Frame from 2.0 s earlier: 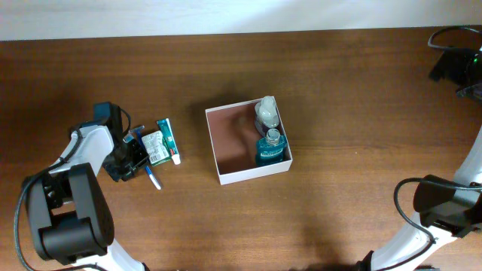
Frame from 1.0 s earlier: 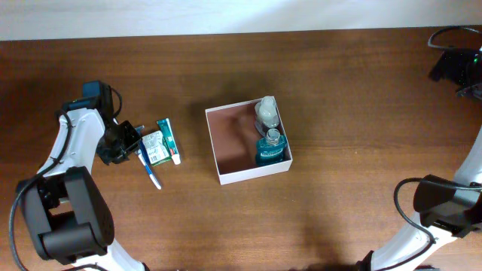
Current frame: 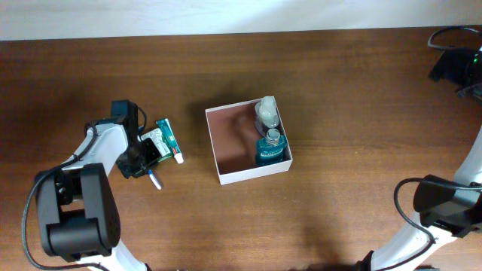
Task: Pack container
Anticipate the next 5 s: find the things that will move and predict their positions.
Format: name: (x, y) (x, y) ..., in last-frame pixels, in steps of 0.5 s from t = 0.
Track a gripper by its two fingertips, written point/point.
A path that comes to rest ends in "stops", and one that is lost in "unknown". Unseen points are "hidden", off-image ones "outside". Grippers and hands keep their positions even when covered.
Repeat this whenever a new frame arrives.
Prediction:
blue and white toothbrush: (148, 166) hidden hidden (207, 130) (233, 143) (241, 144) stops
robot's left gripper: (147, 174)/(154, 169) (143, 185)/(144, 185) (150, 126)/(151, 126) (231, 130)/(232, 130) (235, 145)/(238, 145) (212, 141)/(231, 142) (210, 134)/(218, 134) (205, 131)/(216, 131) (207, 130)/(216, 130) (209, 130)/(211, 130) (209, 132)/(209, 132)

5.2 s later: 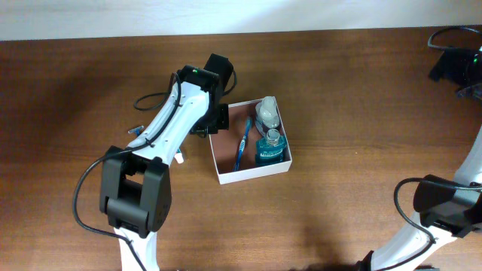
robot's left gripper: (209, 131)/(209, 131) (211, 127)/(211, 127) (212, 124)/(213, 124) (187, 113)/(203, 112) (137, 112)/(153, 106) (131, 112)/(149, 103) (137, 130)/(148, 126) (129, 136)/(143, 130) (134, 140)/(144, 136) (134, 135)/(144, 132) (131, 135)/(147, 129)

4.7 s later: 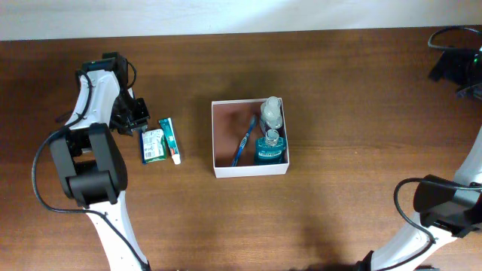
blue razor: (142, 145) (142, 145) (141, 146) (141, 145) (143, 128) (172, 108) (220, 108) (231, 125) (229, 132) stops
green and white soap box: (154, 145) (154, 146) (159, 153) (161, 154) (161, 154) (161, 154) hidden (161, 154) stops
robot's left gripper: (134, 135)/(144, 131) (132, 135)/(146, 130) (137, 146)/(146, 143) (141, 147)/(144, 146) (135, 134)/(137, 134) (176, 101)/(179, 100) (227, 103)/(230, 103) (221, 111)/(246, 108) (161, 111)/(181, 102) (141, 122)/(167, 111) (149, 130)/(173, 120)

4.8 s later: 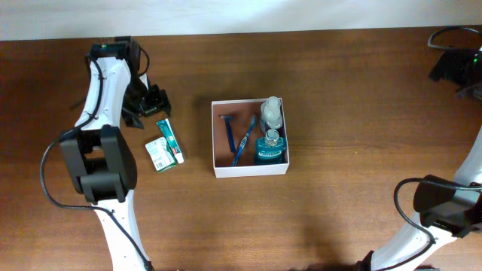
teal toothpaste tube: (170, 140) (171, 140) (172, 140) (175, 139) (174, 129) (184, 117) (218, 122) (230, 129) (240, 137) stops
robot's left gripper: (145, 128)/(170, 117) (161, 132)/(184, 124) (166, 133)/(180, 128) (172, 130)/(175, 129) (172, 124)/(174, 123) (171, 92)/(173, 91) (217, 103)/(219, 103) (227, 107)/(231, 107) (220, 111)/(236, 113) (155, 103)/(185, 94) (144, 121)/(178, 109)

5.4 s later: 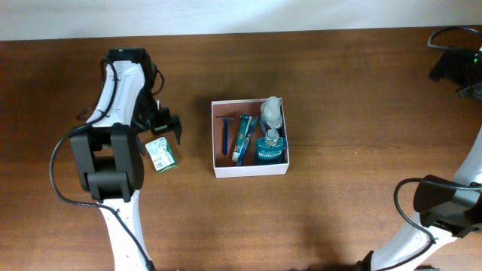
green and white soap box: (161, 154) (161, 154) (161, 154) (161, 154) (163, 154) (157, 141) (175, 115) (224, 126) (230, 138) (230, 133) (230, 132)
robot's left gripper: (146, 155)/(179, 145) (147, 161)/(179, 152) (149, 162)/(180, 153) (153, 163)/(177, 156) (157, 161)/(172, 157) (151, 146)/(167, 141) (175, 119)/(190, 111) (221, 130)/(238, 125) (218, 134)/(246, 131) (211, 113)/(241, 109) (82, 36)/(145, 29)

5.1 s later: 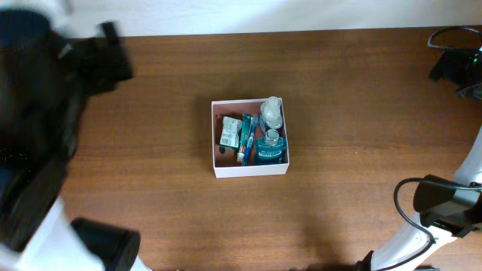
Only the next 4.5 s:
robot's left gripper: (36, 46)/(107, 32) outside/(52, 44) stops
robot's right gripper: (436, 80)/(479, 101) (436, 80)/(479, 101) (436, 80)/(479, 102) (436, 80)/(479, 102) outside (428, 15)/outside (385, 121)/(438, 124) (368, 149)/(414, 153) (353, 157)/(395, 159) (347, 163)/(387, 164)

